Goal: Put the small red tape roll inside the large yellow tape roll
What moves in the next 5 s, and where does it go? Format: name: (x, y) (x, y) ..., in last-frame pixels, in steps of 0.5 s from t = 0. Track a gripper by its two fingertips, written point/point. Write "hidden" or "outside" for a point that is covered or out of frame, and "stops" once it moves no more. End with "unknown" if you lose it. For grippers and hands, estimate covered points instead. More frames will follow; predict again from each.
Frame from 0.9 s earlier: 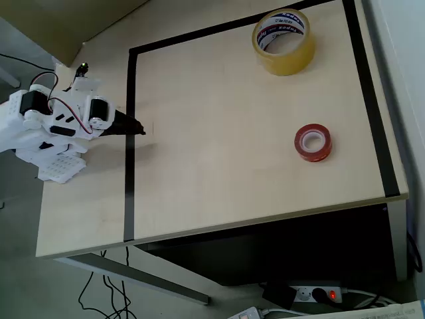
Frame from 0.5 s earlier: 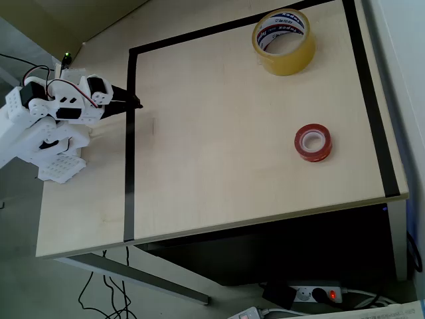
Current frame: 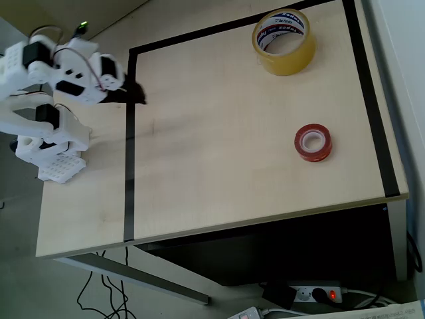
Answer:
small red tape roll: (313, 143) (313, 143) (313, 143) (313, 143) (312, 142) (307, 141) (287, 139) (267, 137) (264, 136) (262, 137) (259, 140)
gripper: (146, 100)/(146, 100) (215, 93)/(215, 93) (265, 91)/(265, 91) (290, 91)/(290, 91) (303, 139)/(303, 139) (294, 140)/(294, 140) (228, 118)/(228, 118) (231, 114)/(252, 104) (241, 138)/(266, 129) (242, 139)/(265, 131) (236, 144)/(259, 138)

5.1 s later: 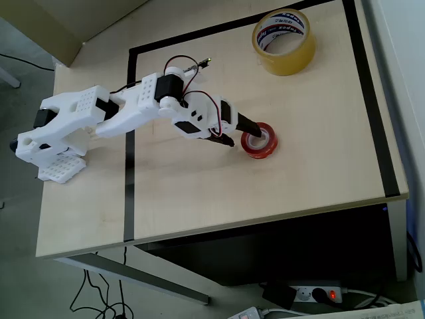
small red tape roll: (259, 140) (256, 137) (240, 122) (257, 95) (274, 68) (287, 46) stops
gripper: (235, 144)/(258, 137) (234, 145)/(250, 141) (230, 131)/(235, 129) (243, 42)/(246, 37) (253, 20)/(255, 14) (259, 42)/(271, 22) (233, 76)/(233, 75) (171, 40)/(171, 40) (141, 60)/(141, 60) (151, 108)/(151, 108) (143, 121)/(143, 121)

